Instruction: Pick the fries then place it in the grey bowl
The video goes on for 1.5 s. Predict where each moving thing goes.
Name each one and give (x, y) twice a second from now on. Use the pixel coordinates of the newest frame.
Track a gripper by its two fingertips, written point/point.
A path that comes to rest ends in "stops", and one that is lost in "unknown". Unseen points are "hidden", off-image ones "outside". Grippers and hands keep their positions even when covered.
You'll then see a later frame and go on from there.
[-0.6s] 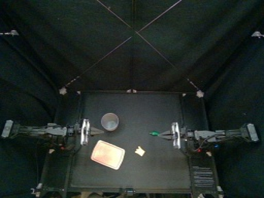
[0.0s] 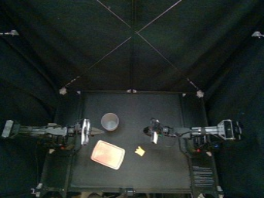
right gripper: (144, 131)/(144, 133) (139, 134)/(138, 136) (148, 135)/(145, 139) (147, 140)/(143, 148)

